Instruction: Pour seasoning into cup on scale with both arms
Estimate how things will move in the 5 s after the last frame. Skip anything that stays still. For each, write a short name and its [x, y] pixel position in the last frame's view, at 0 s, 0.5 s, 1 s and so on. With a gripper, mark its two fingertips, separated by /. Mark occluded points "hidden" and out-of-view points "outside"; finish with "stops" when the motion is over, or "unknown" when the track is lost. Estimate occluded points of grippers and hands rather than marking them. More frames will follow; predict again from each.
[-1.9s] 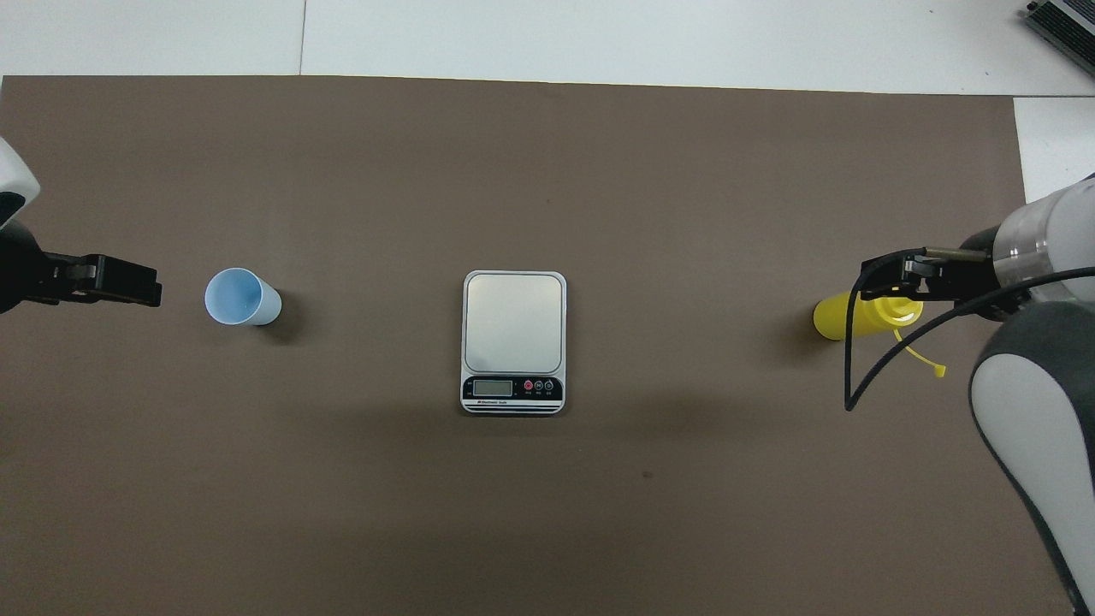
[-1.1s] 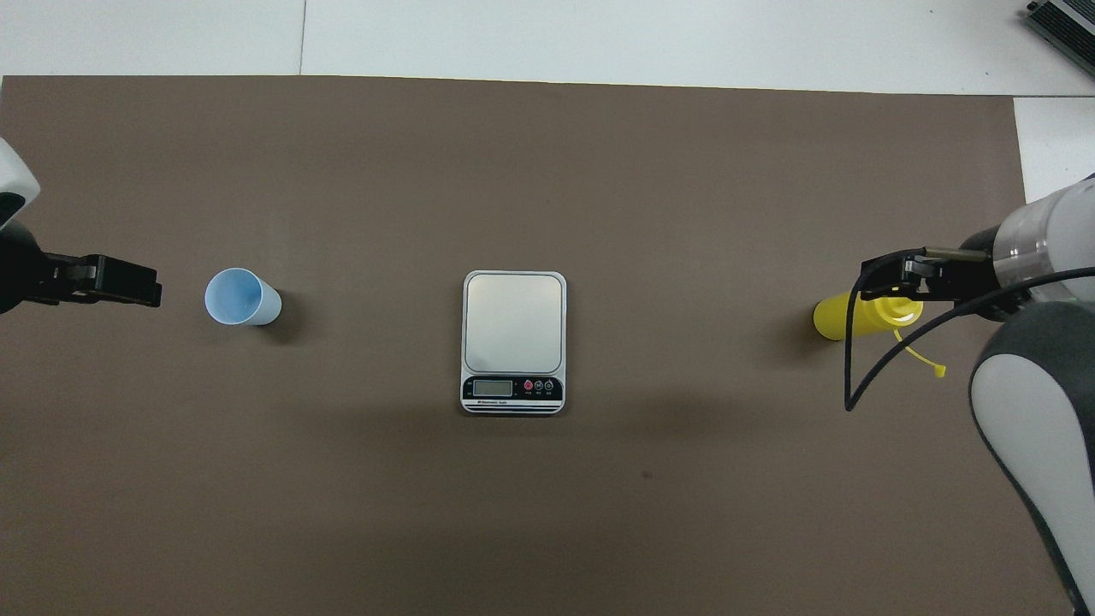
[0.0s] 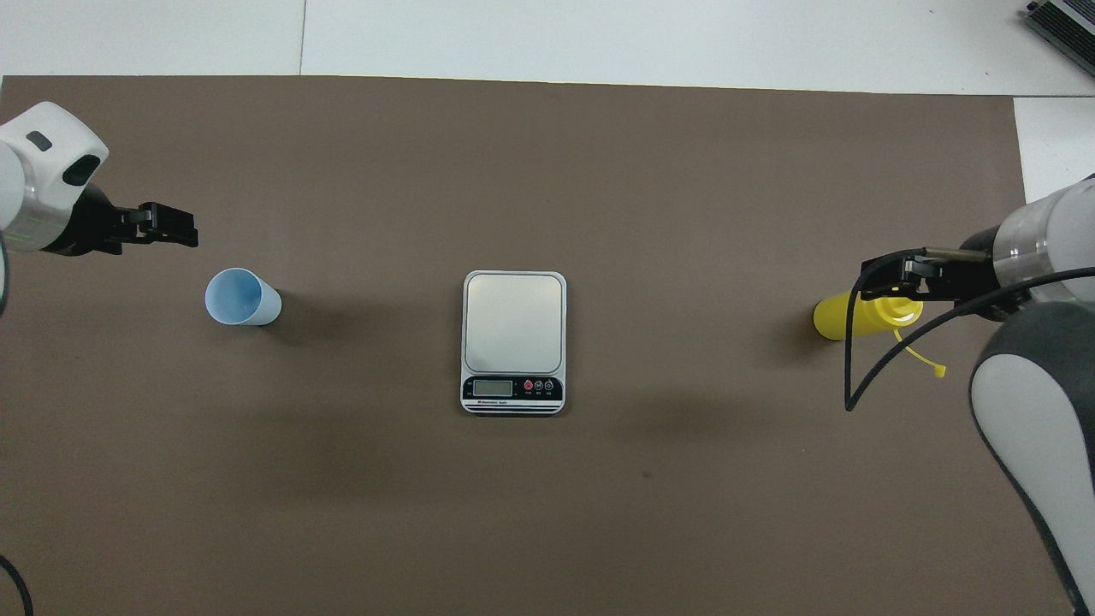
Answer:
light blue cup: [243, 298] [243, 298] [243, 298] [244, 298] [229, 258] [267, 239] [389, 252] [468, 277] [507, 297] stops
robot's left gripper: [194, 244]/[124, 254] [229, 284]/[166, 298] [239, 296]/[178, 312] [225, 301]/[213, 305] [200, 263]/[198, 264] [294, 243]/[291, 243] [427, 270]/[425, 270] [489, 300]/[487, 301] [487, 303]/[484, 303] [485, 302]/[482, 303] [481, 272]/[430, 285]

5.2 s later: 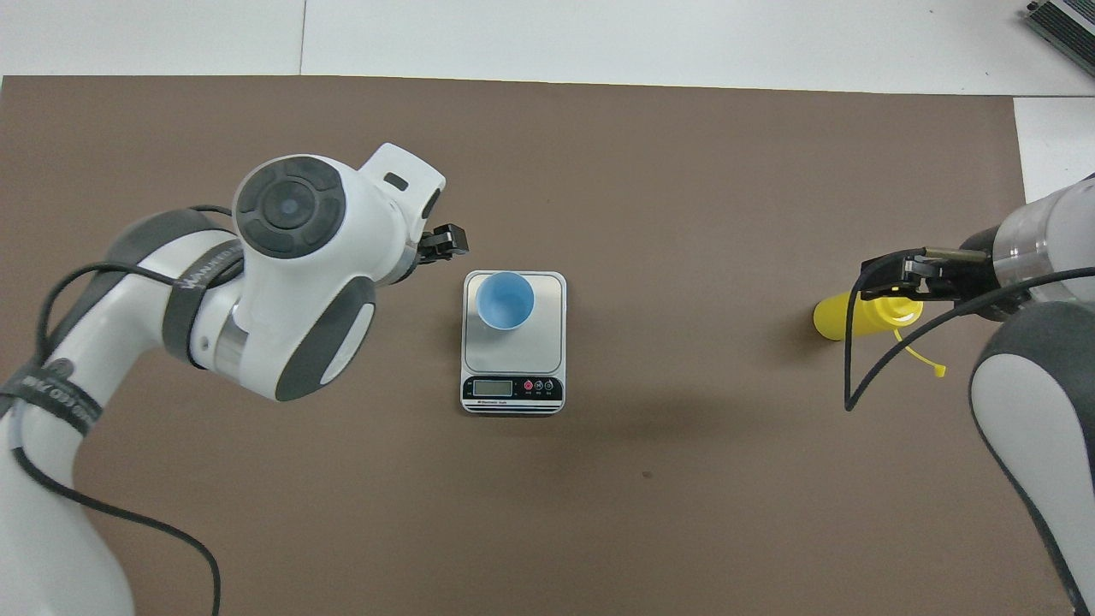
yellow squeeze bottle: [867, 310] [867, 310] [867, 310] [867, 310] [867, 310] [867, 310] [867, 310] [867, 310] [867, 310] [862, 305] [841, 267]
robot's left gripper: [440, 247]/[372, 264] [304, 244]/[223, 250] [184, 273]/[93, 274] [168, 283]/[72, 282] [171, 280]/[78, 281] [168, 290]/[73, 291] stops
robot's right gripper: [955, 303]/[868, 290] [973, 304]/[886, 288] [1047, 273]/[962, 243] [1044, 224]/[977, 183] [973, 236]/[929, 181] [934, 277]/[902, 220] [899, 312]/[870, 256] [887, 338]/[863, 280] [875, 338]/[857, 287] [863, 310]/[854, 271] [781, 259]/[779, 225]

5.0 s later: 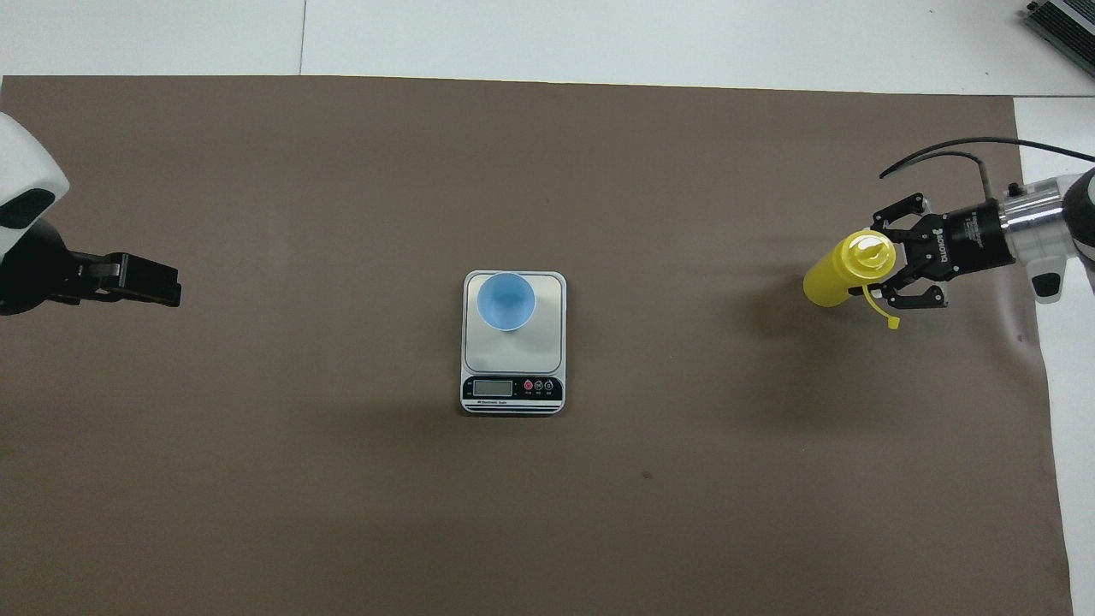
yellow squeeze bottle: [850, 269] [709, 243] [647, 254] [620, 243] [617, 222] [609, 217] [603, 222] [603, 227] [605, 231] [623, 231] [663, 229]
robot's right gripper: [787, 261]/[784, 226] [696, 267]/[693, 231] [645, 277]/[635, 241] [614, 272]/[598, 239] [624, 243]/[604, 211] [611, 239]/[587, 209] [609, 241]/[587, 210] [605, 252]/[584, 221] [605, 254]/[585, 223] [622, 256]/[604, 223] [716, 239]/[713, 199]

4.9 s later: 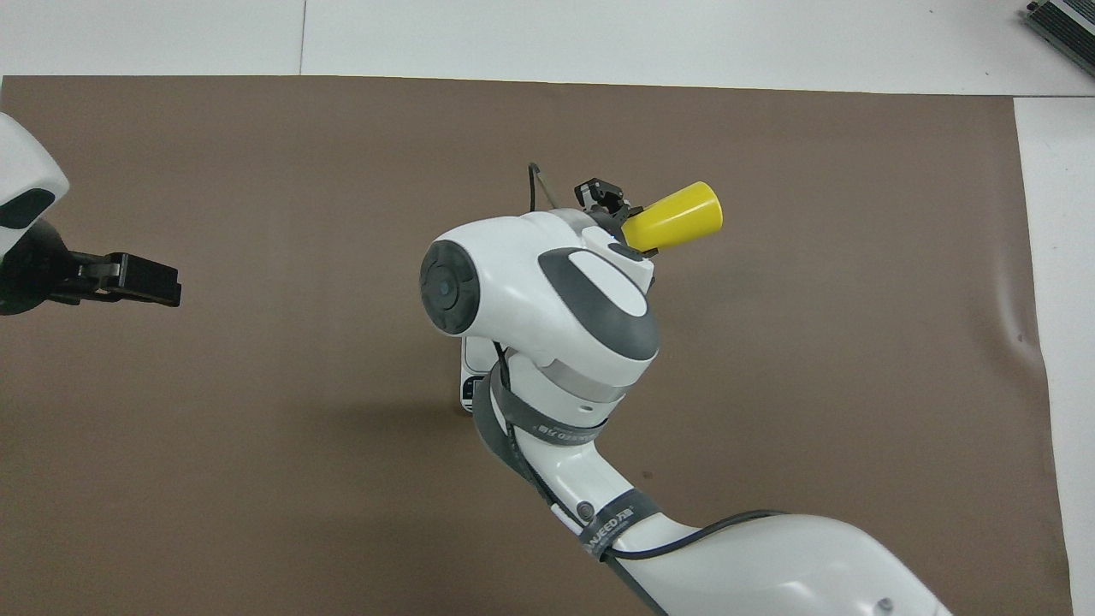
yellow squeeze bottle: [652, 228] [703, 234] [794, 217] [851, 261] [848, 297] [841, 320] stops
robot's right gripper: [696, 241]/[690, 201] [767, 238]/[768, 200] [821, 247]/[818, 211] [855, 283]/[851, 246] [851, 317]/[847, 281] [843, 342]/[837, 298] [873, 346]/[863, 279] [938, 330]/[908, 267] [913, 307]/[846, 264] [923, 292]/[845, 274] [960, 297]/[877, 279]

